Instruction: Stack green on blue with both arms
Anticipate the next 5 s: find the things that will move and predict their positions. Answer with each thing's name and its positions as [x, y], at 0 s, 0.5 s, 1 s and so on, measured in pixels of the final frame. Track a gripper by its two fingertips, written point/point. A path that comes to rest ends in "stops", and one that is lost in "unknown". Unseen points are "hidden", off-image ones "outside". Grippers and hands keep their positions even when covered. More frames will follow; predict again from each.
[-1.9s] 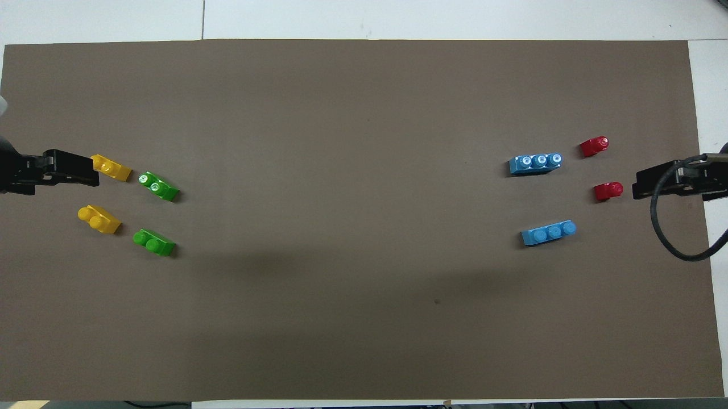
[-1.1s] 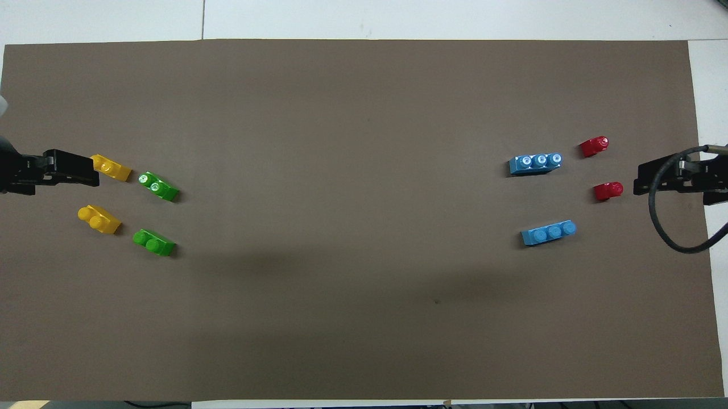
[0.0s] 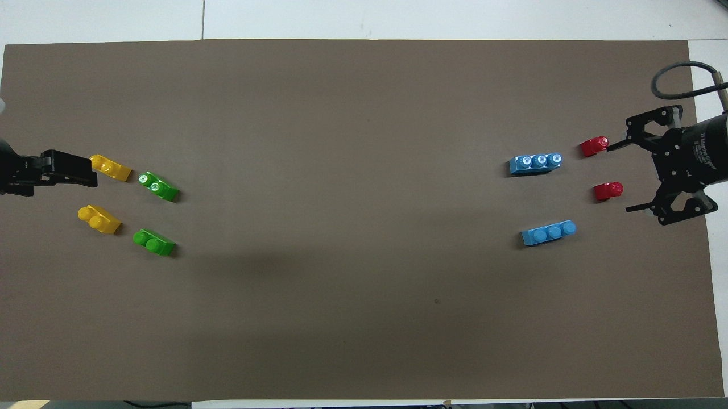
green toy brick: [158, 186] [158, 186] [158, 186] [158, 186] [158, 186] [158, 186] [158, 186] [157, 184] [161, 170] [192, 161] [247, 172]
long blue toy brick: [535, 164] [535, 164] [535, 164] [535, 164] [535, 164] [535, 164] [535, 164] [533, 158] [506, 143] [446, 143] [399, 160]
robot's left gripper: [89, 179]/[29, 188] [100, 178]/[46, 200] [127, 180]/[93, 218] [148, 173]/[121, 209] [146, 171]/[124, 207] [154, 166]/[135, 202] [160, 170]/[142, 202] [155, 174]/[148, 187] [151, 157]/[145, 171] [180, 154]/[176, 171] [242, 172]/[242, 189]
robot's right gripper: [630, 205]/[612, 150] [611, 190]/[598, 143] [592, 185]/[580, 141] [570, 178]/[563, 137] [561, 173]/[556, 133] [554, 171]/[548, 133] [548, 173]/[543, 138] [543, 164]/[540, 150] [526, 144]/[524, 129] [437, 154]/[434, 138] [390, 171]/[390, 156]

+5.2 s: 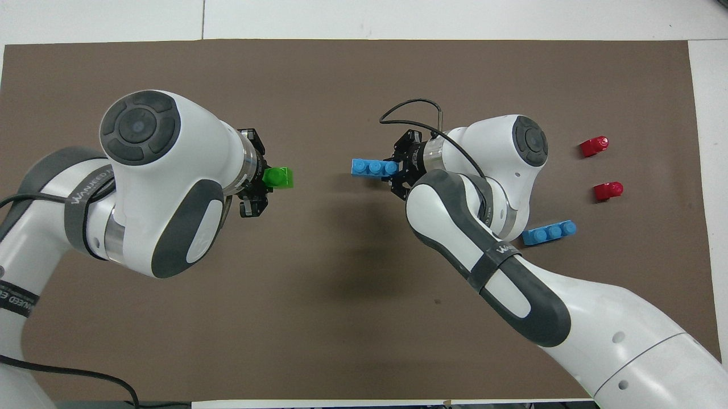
green toy brick: [273, 177] [316, 180] [345, 191] [350, 192] [351, 191] [350, 189] stops
long blue toy brick: [375, 168] [367, 182] [363, 190] stops
robot's left gripper: [265, 169]/[266, 187] [308, 173]/[309, 190] [337, 183]/[338, 199] [347, 184]/[348, 200] [343, 185]/[344, 200] [344, 182]/[345, 197] [343, 180]/[343, 194] [342, 176]/[342, 200] [317, 159]/[314, 203] [252, 140]/[244, 187] [190, 141]/[163, 182]
robot's right gripper: [386, 177]/[387, 163] [379, 190]/[380, 176] [373, 197]/[374, 182] [372, 196]/[373, 182] [371, 196]/[371, 182] [371, 196]/[371, 182] [371, 196]/[371, 182] [371, 196]/[371, 182] [375, 204]/[375, 175] [423, 194]/[421, 159] [480, 169]/[472, 130]

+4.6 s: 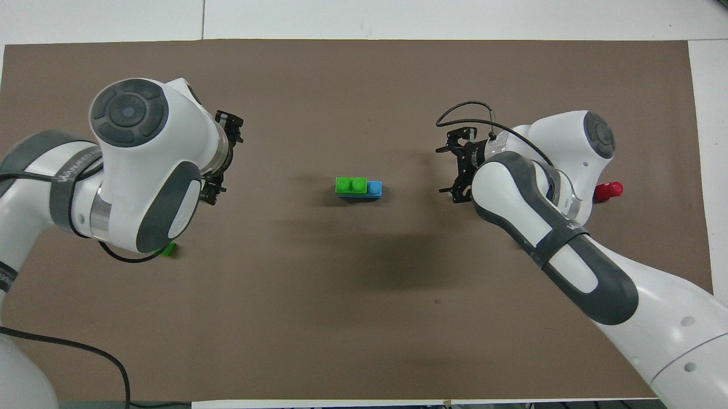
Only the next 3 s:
robot's left gripper: [235, 140]/[221, 185] [166, 143]/[132, 182] [98, 169]/[43, 187] [89, 185]/[27, 194] [89, 193]/[26, 199] [94, 182]/[35, 194] [95, 182]/[36, 194]
robot's right gripper: [442, 189]/[439, 152] [494, 163]/[482, 124] [553, 147]/[517, 115] [656, 164]/[597, 154] [717, 182]/[651, 179] [710, 182]/[644, 183] [707, 184]/[642, 185]

